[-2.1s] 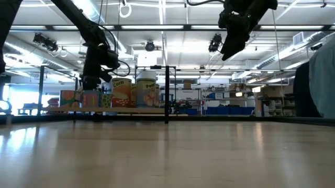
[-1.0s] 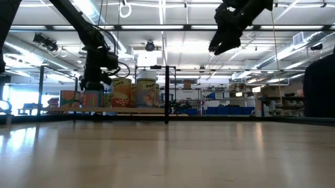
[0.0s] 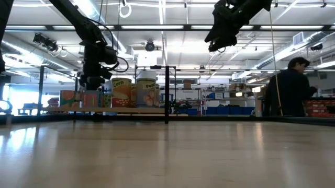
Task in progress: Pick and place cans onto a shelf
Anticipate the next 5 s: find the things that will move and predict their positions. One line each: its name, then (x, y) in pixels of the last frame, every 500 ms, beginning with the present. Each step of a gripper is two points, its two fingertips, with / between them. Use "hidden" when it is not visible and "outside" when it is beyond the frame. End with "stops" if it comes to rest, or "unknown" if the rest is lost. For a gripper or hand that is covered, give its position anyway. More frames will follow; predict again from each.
robot's left gripper: (85, 97)/(90, 100) (86, 97)/(90, 100) (86, 97)/(90, 101) (87, 98)/(91, 101) (86, 97)/(89, 101) (84, 94)/(87, 99) (95, 81)/(97, 85) (108, 89)/(109, 90) (104, 96)/(104, 96) (101, 95)/(101, 95) (104, 97)/(104, 97)
robot's right gripper: (206, 37)/(211, 46) (206, 37)/(211, 46) (206, 37)/(211, 46) (206, 37)/(211, 46) (207, 39)/(212, 47) (208, 39)/(213, 48) (211, 42)/(216, 51) (214, 44)/(219, 53) stops

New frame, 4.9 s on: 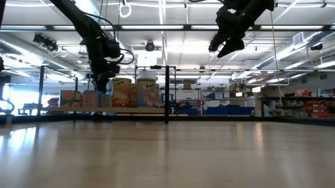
robot's left gripper: (103, 97)/(103, 97) (101, 96)/(101, 96) (102, 96)/(102, 96) (104, 95)/(104, 95) (104, 94)/(104, 94) (105, 96)/(105, 96) (106, 96)/(106, 96) (117, 70)/(117, 70) (129, 20)/(129, 20) (112, 20)/(112, 20) outside
robot's right gripper: (213, 43)/(219, 53) (213, 43)/(219, 53) (213, 43)/(219, 53) (213, 43)/(219, 53) (214, 43)/(219, 53) (214, 43)/(219, 53) (213, 43)/(219, 53) (201, 19)/(202, 30) outside outside outside

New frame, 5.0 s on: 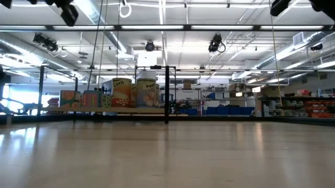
robot's left gripper: outside outside outside (94, 37)/(94, 37) (84, 19)/(84, 18) (91, 42)/(91, 42) (84, 29)/(84, 29) stops
robot's right gripper: outside outside (265, 4)/(265, 5) (259, 30)/(258, 30) stops

